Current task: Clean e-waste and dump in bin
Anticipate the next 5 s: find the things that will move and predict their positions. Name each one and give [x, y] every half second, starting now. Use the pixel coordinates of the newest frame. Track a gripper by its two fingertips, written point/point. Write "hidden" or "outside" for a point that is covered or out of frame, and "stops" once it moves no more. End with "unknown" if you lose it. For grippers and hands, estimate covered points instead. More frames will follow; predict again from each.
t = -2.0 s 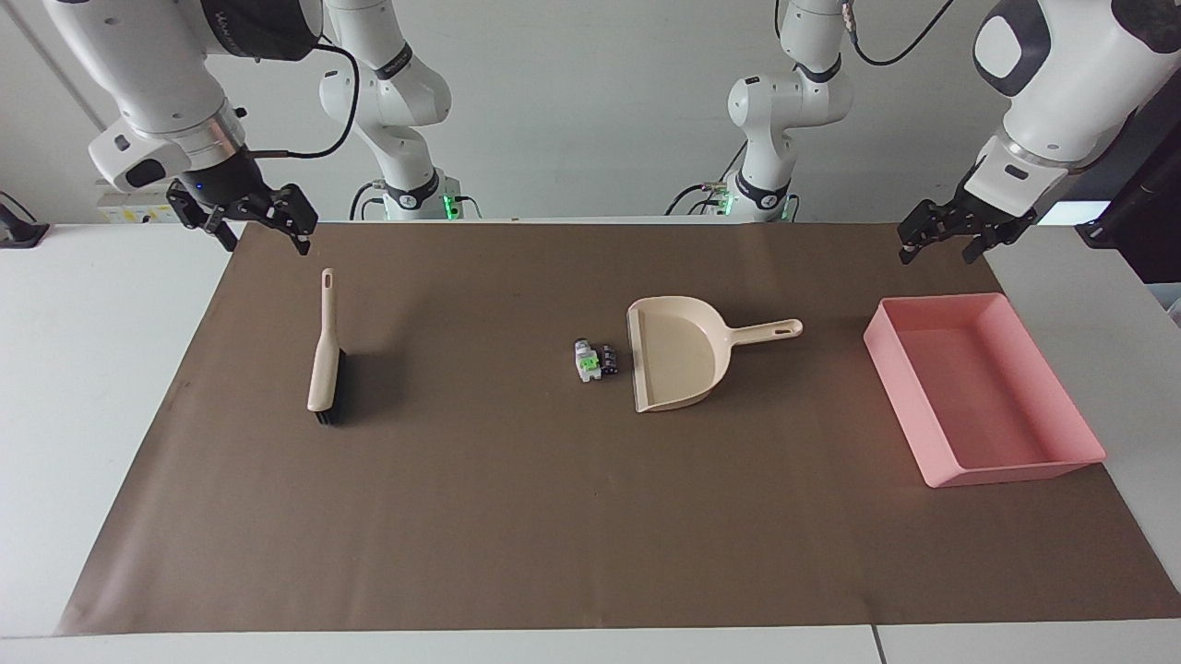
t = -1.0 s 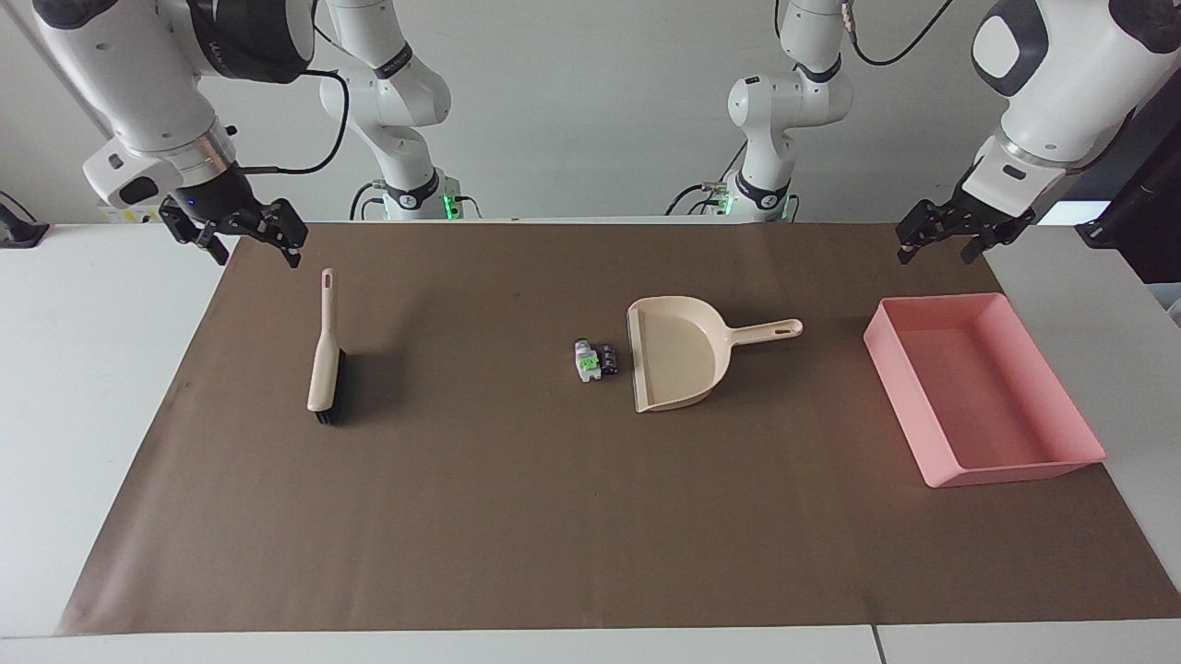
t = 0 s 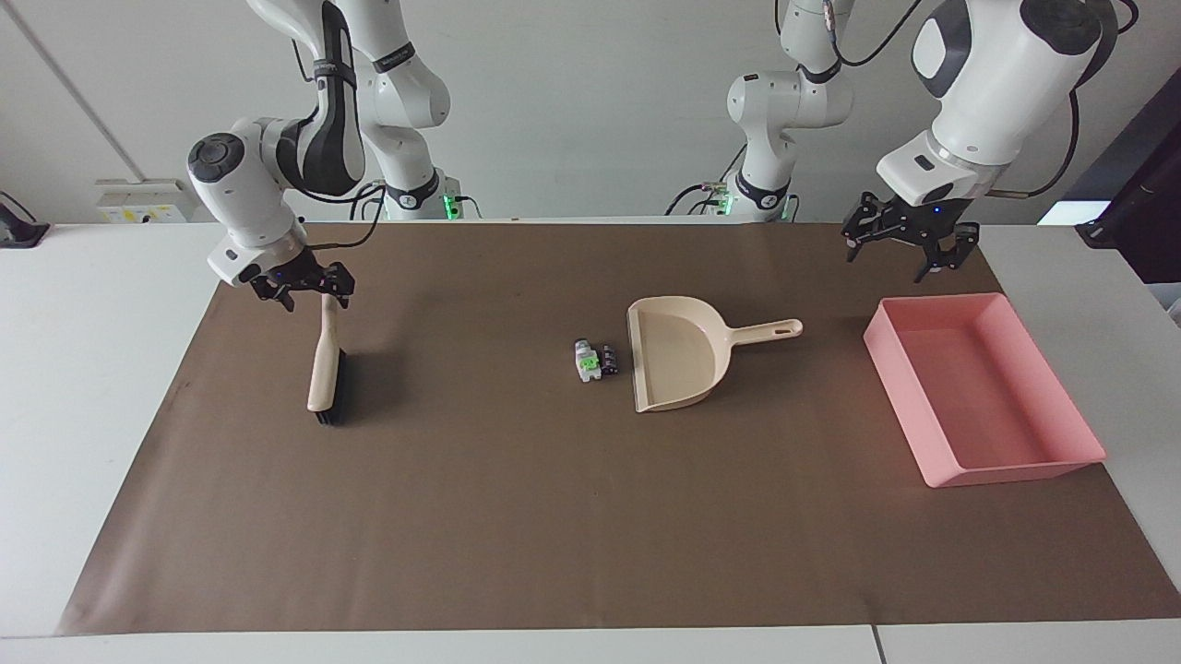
beige hand brush: [327, 358] [327, 358] [327, 358] [324, 357] [335, 351] [409, 333] [505, 319] [549, 324] [588, 330] [641, 320] [625, 303]
grey, green and orange electronic part: [587, 361] [587, 361] [587, 361] [587, 361] [587, 361] [587, 361] [587, 361] [589, 361] [608, 358] [663, 345] [672, 345]
small black electronic part: [609, 360] [609, 360] [609, 360] [609, 360] [609, 360] [609, 360] [609, 360] [610, 360] [626, 358] [691, 339] [692, 342]
robot's left gripper: [858, 257]/[919, 275] [833, 271]/[869, 313] [785, 300]/[807, 341] [748, 313]/[764, 353] [741, 319]/[756, 355] [744, 333]/[750, 346] [769, 327]/[775, 341] [761, 335]/[765, 350] [739, 339]/[742, 354] [736, 338]/[738, 352] [749, 345]/[752, 360]
robot's right gripper: [292, 309]/[343, 306] [300, 315]/[350, 310] [309, 315]/[348, 312] [324, 316]/[337, 315] [326, 305]/[340, 304] [413, 280]/[427, 281] [502, 275]/[515, 275] [538, 283]/[550, 282] [575, 288]/[587, 288] [642, 282]/[654, 281] [626, 260]/[639, 259]

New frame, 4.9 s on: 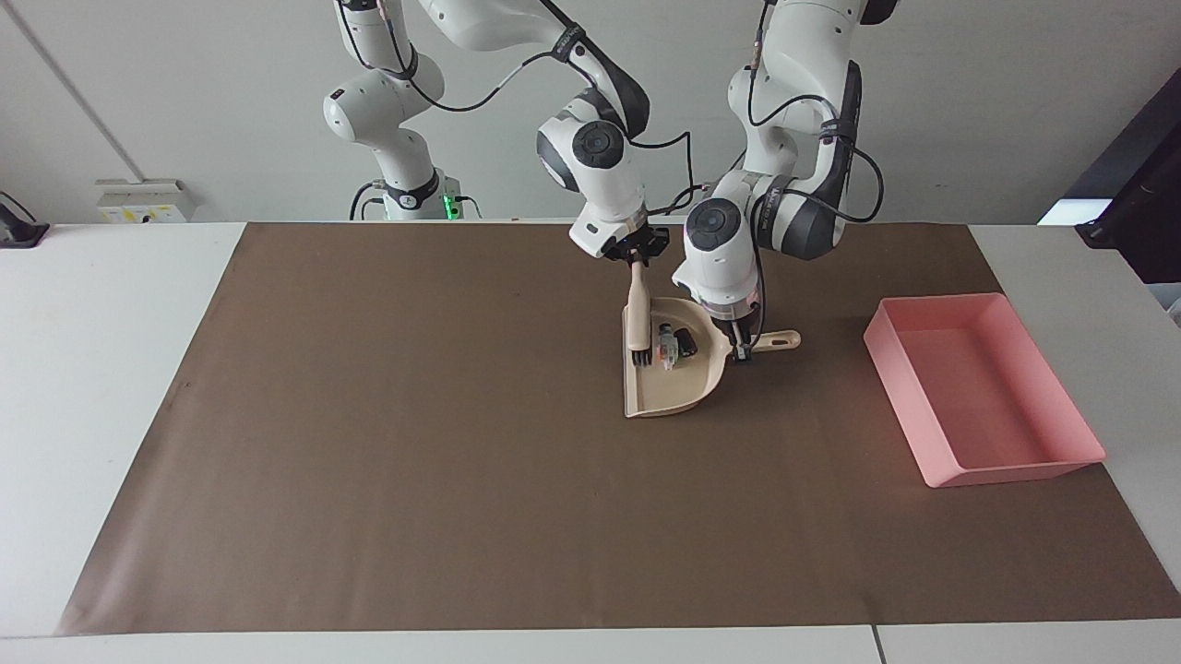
beige hand brush: [638, 308] [585, 289] [450, 310] [341, 335] [325, 358] stops
beige dustpan: [685, 354] [702, 352] [779, 344] [871, 334] [982, 326] [1022, 333] [1039, 344] [1043, 350] [1063, 343] [1073, 335] [1087, 334]
grey, green and orange electronic part: [668, 345] [685, 345] [760, 336] [851, 325] [960, 316] [1001, 322] [1007, 336] hidden hidden hidden hidden
small black electronic part: [685, 343] [716, 338] [791, 330] [879, 321] [986, 310] [1026, 314] [1026, 330] [952, 386] [949, 401] [940, 401] [939, 400]
robot's left gripper: [741, 343]/[743, 358] [765, 343]/[768, 358] [825, 339]/[830, 354] [950, 324]/[958, 340] [1061, 309]/[1074, 324] [1104, 302]/[1117, 317] [1121, 303]/[1135, 318] [1130, 303]/[1144, 318] [1152, 296]/[1166, 313] [1170, 270]/outside [1179, 262]/outside
robot's right gripper: [636, 266]/[648, 265] [578, 245]/[592, 244] [439, 251]/[453, 251] [336, 288]/[350, 288] [329, 314]/[342, 313] [322, 323]/[335, 323] [324, 317]/[339, 316] [298, 317]/[348, 315] [253, 308]/[313, 311] [226, 250]/[289, 263] [228, 237]/[291, 250]

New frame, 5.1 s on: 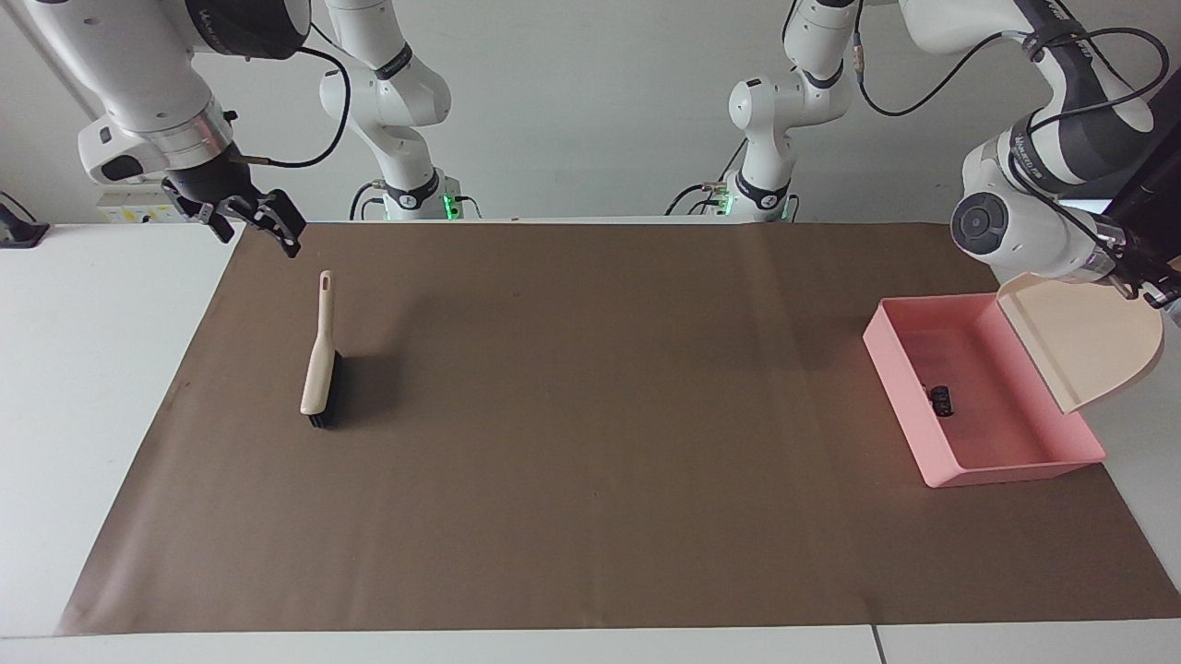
beige dustpan: [1091, 334] [1031, 323] [914, 327] [788, 346] [732, 355] [720, 357] stops
robot's left gripper: outside [1162, 254]/[1175, 272] [996, 299]/[1003, 317] [845, 331]/[849, 346] [781, 349]/[783, 364] [782, 347]/[786, 368] [835, 317]/[864, 352] [871, 315]/[928, 330] [926, 289]/[987, 290] [933, 271]/[993, 270] [930, 271]/[989, 268]

